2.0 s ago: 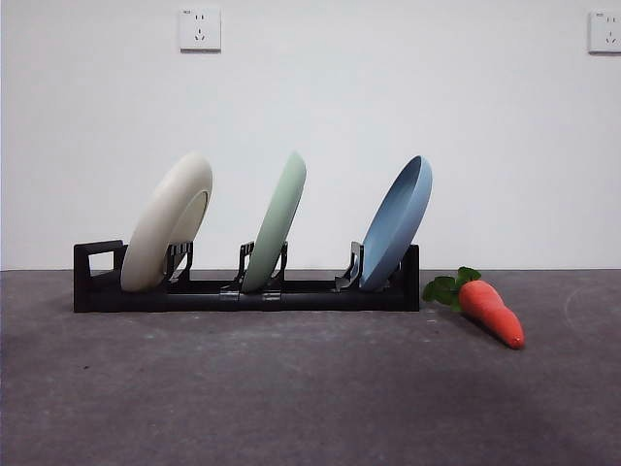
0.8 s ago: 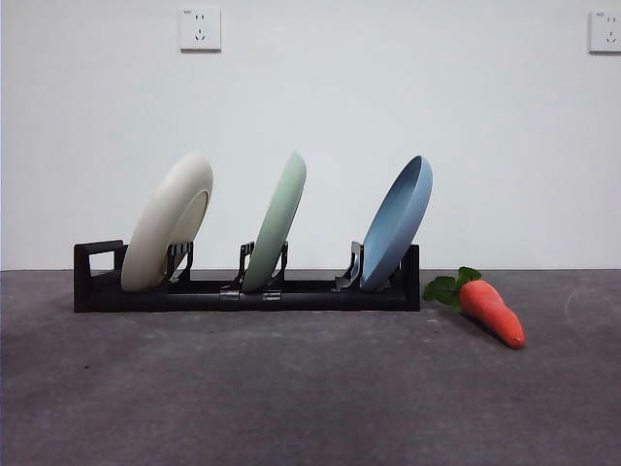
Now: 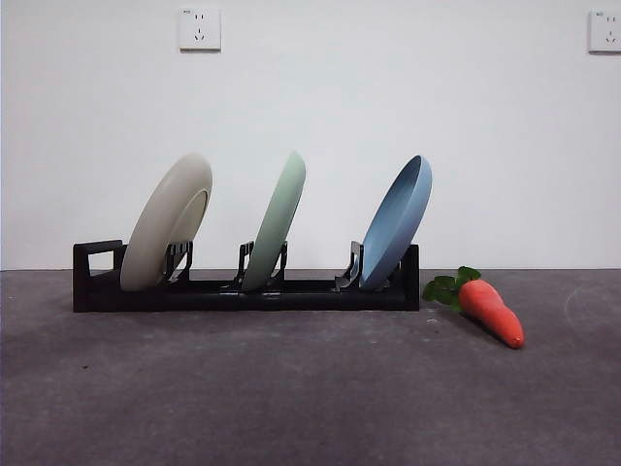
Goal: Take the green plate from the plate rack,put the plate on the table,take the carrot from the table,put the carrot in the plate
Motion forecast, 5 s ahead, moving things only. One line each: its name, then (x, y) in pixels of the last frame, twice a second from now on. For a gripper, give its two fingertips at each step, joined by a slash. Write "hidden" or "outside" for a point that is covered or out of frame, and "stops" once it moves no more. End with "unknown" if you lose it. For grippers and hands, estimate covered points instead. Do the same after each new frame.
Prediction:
green plate: (275, 222) (275, 222) (275, 222) (278, 217) (274, 112) (249, 146) (252, 306) (256, 346) stops
orange carrot with green leaves: (478, 306) (478, 306) (478, 306) (478, 306) (478, 306) (478, 306) (478, 306) (478, 306) (478, 306) (479, 306) (486, 288)
left gripper: outside (261, 141)/(324, 122) (280, 174)/(317, 168) (294, 173)/(311, 174) (295, 49)/(308, 52) (291, 123)/(300, 127) (262, 312)/(271, 329) (254, 341)/(305, 379) outside outside outside
right gripper: outside outside outside outside outside outside outside (572, 24)/(619, 53) (512, 147)/(583, 175) (464, 274)/(536, 285) (472, 292)/(508, 285)

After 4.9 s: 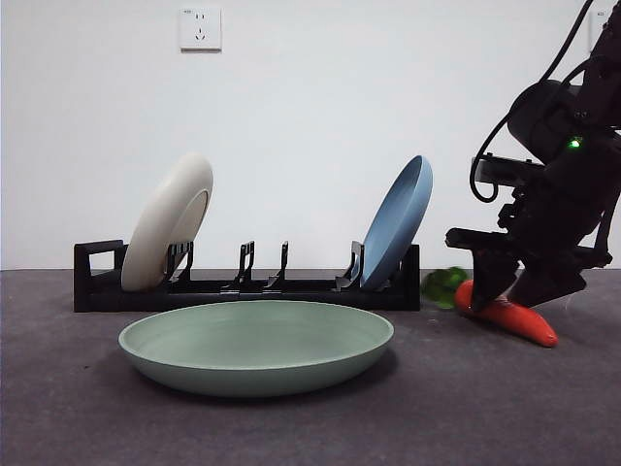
orange carrot with green leaves: (489, 307) (463, 158) (314, 278) (252, 322) stops
right gripper: (475, 311)/(510, 304) (449, 164)/(490, 156) (304, 288)/(344, 277) (234, 314)/(298, 318) (322, 113)/(423, 182) (476, 19)/(522, 76) (513, 28)/(523, 42) stops

